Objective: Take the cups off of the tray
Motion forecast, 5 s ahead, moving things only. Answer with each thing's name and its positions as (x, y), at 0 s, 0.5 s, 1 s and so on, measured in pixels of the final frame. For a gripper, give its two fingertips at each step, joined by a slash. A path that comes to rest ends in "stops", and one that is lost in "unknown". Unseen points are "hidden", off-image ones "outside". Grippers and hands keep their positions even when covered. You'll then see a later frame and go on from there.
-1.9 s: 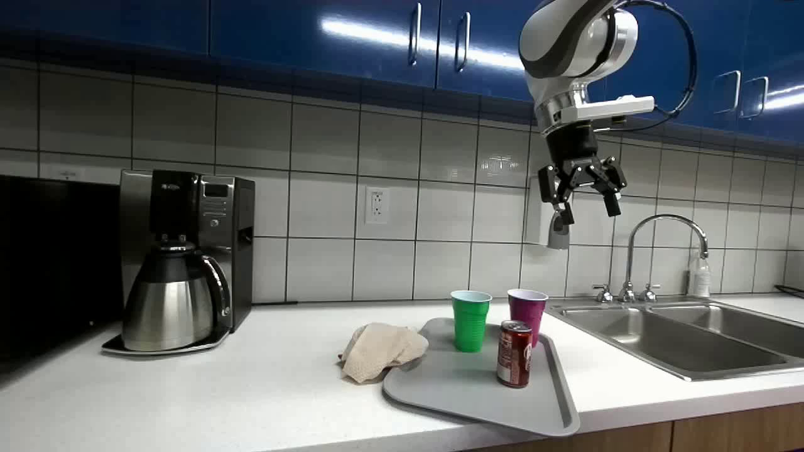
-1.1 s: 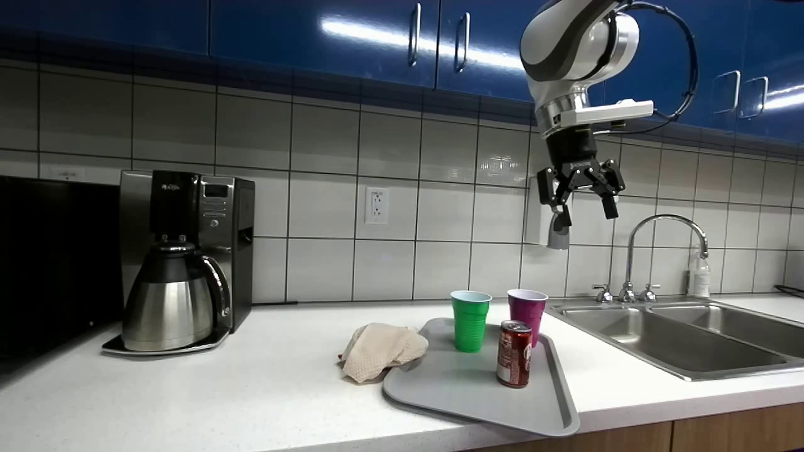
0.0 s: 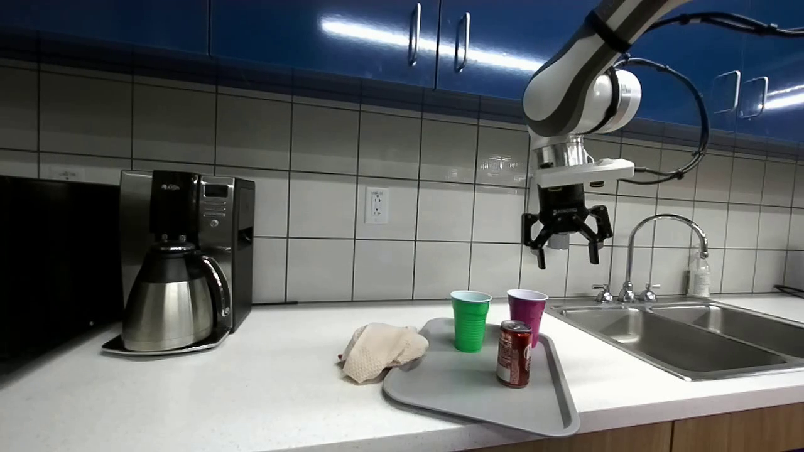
green plastic cup: (470, 320) (470, 320) (470, 320) (470, 320) (470, 320) (471, 320) (473, 320) (475, 320) (474, 312) (474, 302) (484, 294)
gripper: (592, 263)/(545, 268) (573, 277)/(528, 280) (549, 283)/(506, 287) (525, 290)/(485, 293) (520, 297)/(480, 300) (518, 304)/(479, 307) (510, 309)/(482, 309) (498, 311)/(492, 311) (493, 305)/(491, 305) (493, 291)/(490, 291) (499, 280)/(496, 280)

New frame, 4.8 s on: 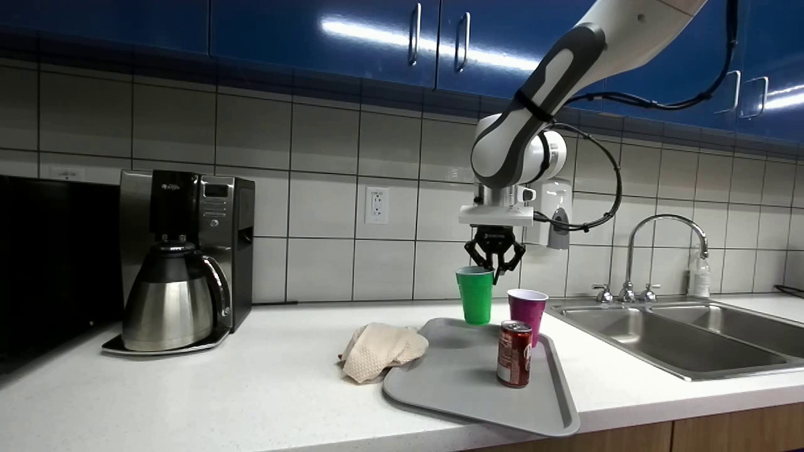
green plastic cup: (475, 294) (498, 294) (523, 296) (552, 306) (581, 316) (600, 325) (604, 340) (607, 350) (612, 353) stops
gripper: (495, 284)/(493, 284) (513, 279)/(510, 278) (544, 286)/(541, 286) (573, 293)/(570, 292) (608, 305)/(605, 305) (627, 312)/(623, 311) (633, 327)/(630, 326) (631, 338)/(627, 338) (646, 338)/(612, 334) (657, 333)/(601, 327) (653, 319)/(599, 313)

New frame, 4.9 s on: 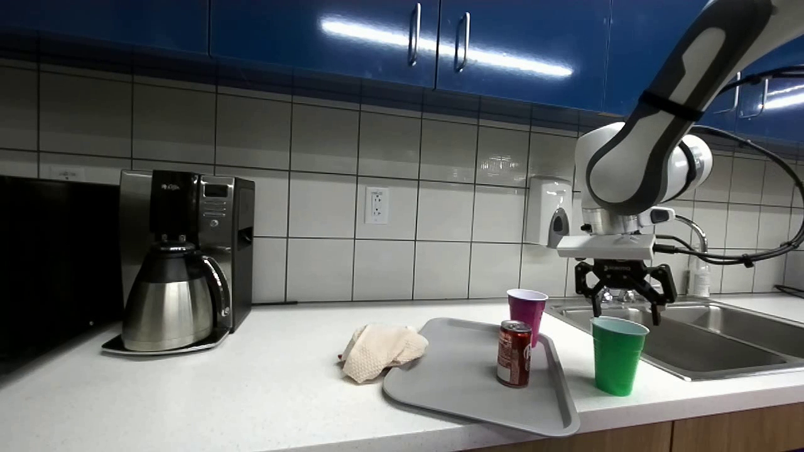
purple plastic cup: (526, 316) (526, 316) (526, 316) (526, 316) (526, 316) (526, 316) (526, 316) (526, 316) (526, 315) (523, 308) (523, 296)
gripper: (654, 322)/(599, 316) (647, 303)/(594, 296) (623, 287)/(575, 281) (589, 290)/(548, 284) (568, 299)/(531, 293) (555, 307)/(519, 299) (554, 314)/(521, 304) (548, 317)/(533, 313) (542, 315)/(541, 315) (538, 309)/(537, 309) (538, 296)/(537, 296)

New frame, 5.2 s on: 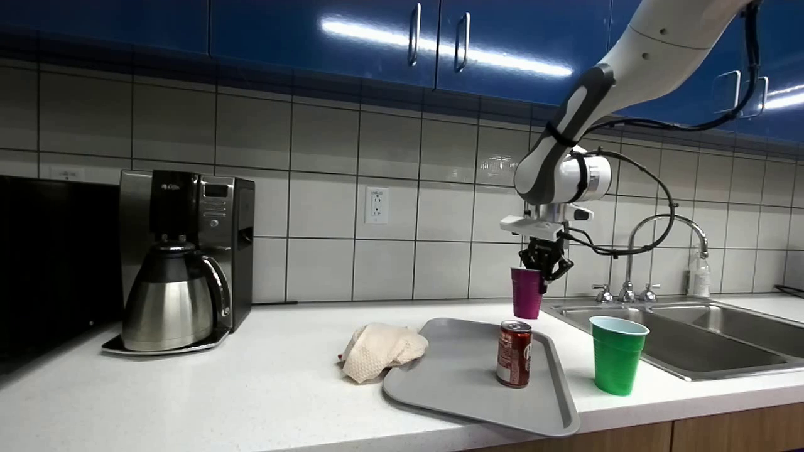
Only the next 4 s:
purple plastic cup: (526, 293) (539, 293) (547, 299) (554, 305) (559, 310) stops
gripper: (542, 293)/(541, 293) (555, 291)/(554, 291) (564, 300)/(563, 299) (570, 306)/(569, 305) (574, 311)/(571, 310) (583, 311)/(561, 304) (586, 306)/(554, 295) (579, 297)/(547, 285) (571, 287)/(537, 276)

